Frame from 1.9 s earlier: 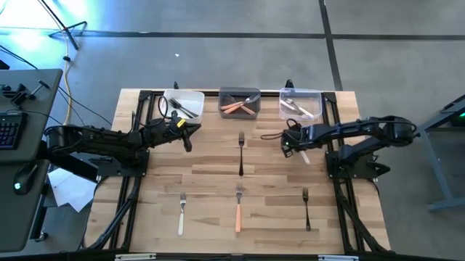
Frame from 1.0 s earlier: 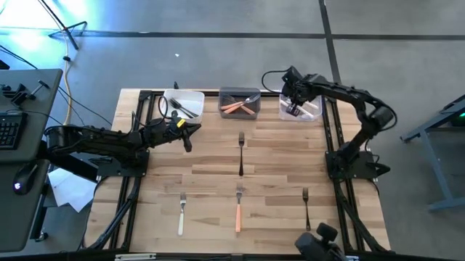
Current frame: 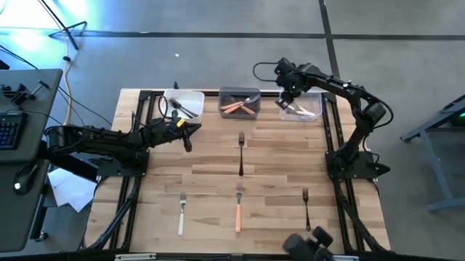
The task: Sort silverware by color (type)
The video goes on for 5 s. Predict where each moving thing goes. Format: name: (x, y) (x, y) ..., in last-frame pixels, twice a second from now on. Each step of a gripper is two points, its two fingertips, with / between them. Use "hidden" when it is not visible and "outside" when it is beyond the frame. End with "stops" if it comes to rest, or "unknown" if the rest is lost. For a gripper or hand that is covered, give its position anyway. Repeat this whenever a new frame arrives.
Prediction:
robot's left gripper: (202, 125)/(202, 125) (205, 132)/(205, 132) (208, 137)/(209, 138) (212, 140)/(212, 140) (221, 142)/(221, 142) (223, 143)/(223, 143) (224, 142)/(224, 142) (229, 140)/(229, 140) (232, 148)/(234, 152) (237, 144)/(242, 150) (241, 145)/(245, 150)
robot's right gripper: (287, 99)/(291, 95) (258, 110)/(259, 110) (257, 125)/(257, 124) (257, 123)/(257, 123) (258, 124)/(258, 124) stops

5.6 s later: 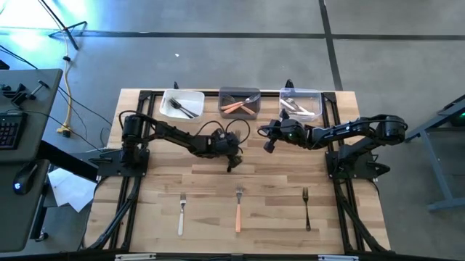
black fork: (233, 152) (222, 151) (208, 146) (195, 131) (182, 116) (182, 104) (185, 103) stops
robot's left gripper: (234, 143)/(237, 148) (229, 148)/(229, 150) (219, 149)/(219, 150) (201, 138)/(201, 138) (185, 112)/(185, 112) (191, 102)/(191, 102) (190, 102)/(190, 102) (191, 99)/(191, 99) (190, 99)/(190, 100) (188, 96)/(190, 101) (186, 97)/(186, 97)

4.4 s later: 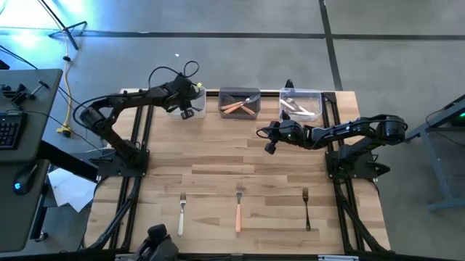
robot's left gripper: (188, 97)/(189, 102) (186, 98)/(186, 99) (185, 101)/(185, 101) (187, 98)/(189, 102) (185, 102)/(187, 105) (186, 102)/(186, 102) (186, 100)/(186, 100) (184, 103)/(184, 103) (185, 106)/(185, 106) (189, 105)/(189, 105) (189, 106)/(189, 106)
robot's right gripper: (262, 129)/(262, 129) (262, 129)/(262, 129) (262, 129)/(262, 129) (262, 129)/(262, 129) (262, 129)/(262, 129) (262, 129)/(262, 129) (262, 129)/(262, 129) (262, 129)/(262, 129) (262, 129)/(262, 129) (261, 129)/(262, 129) (250, 125)/(250, 125)

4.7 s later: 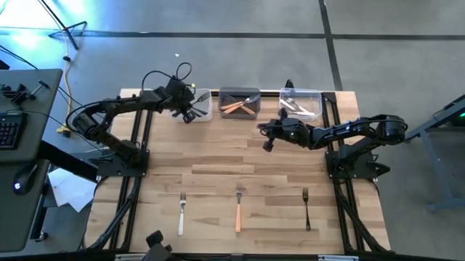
robot's right gripper: (258, 126)/(258, 125) (236, 123)/(236, 123) (209, 112)/(209, 112) (204, 113)/(204, 113) (205, 114)/(205, 114) (201, 112)/(201, 112) (222, 96)/(222, 96) (240, 96)/(240, 96) stops

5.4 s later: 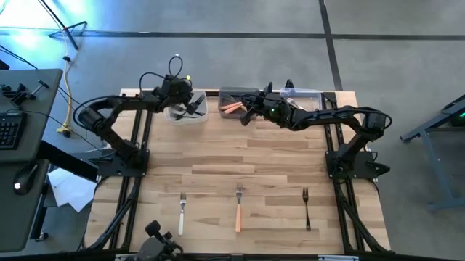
robot's left gripper: (193, 94)/(193, 94) (193, 98)/(193, 98) (183, 125)/(183, 125) (174, 115)/(174, 115) (176, 116)/(176, 116) (176, 111)/(176, 111) (191, 114)/(191, 114) (201, 123)/(201, 123) stops
robot's right gripper: (241, 98)/(241, 98) (241, 98)/(241, 98) (241, 99)/(241, 99) (241, 100)/(241, 100) (241, 101)/(241, 101) (243, 101)/(243, 101) (244, 107)/(244, 107) (249, 143)/(249, 143) (247, 173)/(249, 167) (238, 191)/(238, 189) (239, 186)/(239, 186)

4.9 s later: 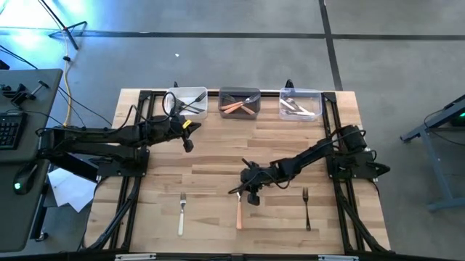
orange-handled fork: (239, 205) (241, 186) (239, 176) (239, 176) (239, 176) (239, 176) (234, 173) (236, 143) (240, 108) (239, 99) (239, 99)
robot's right gripper: (239, 189)/(239, 188) (239, 174)/(239, 174) (244, 156)/(244, 156) (240, 173)/(239, 166) (241, 173)/(238, 167) (241, 174)/(239, 170) (239, 171)/(239, 171) (236, 151)/(236, 150) (246, 102)/(246, 101) stops

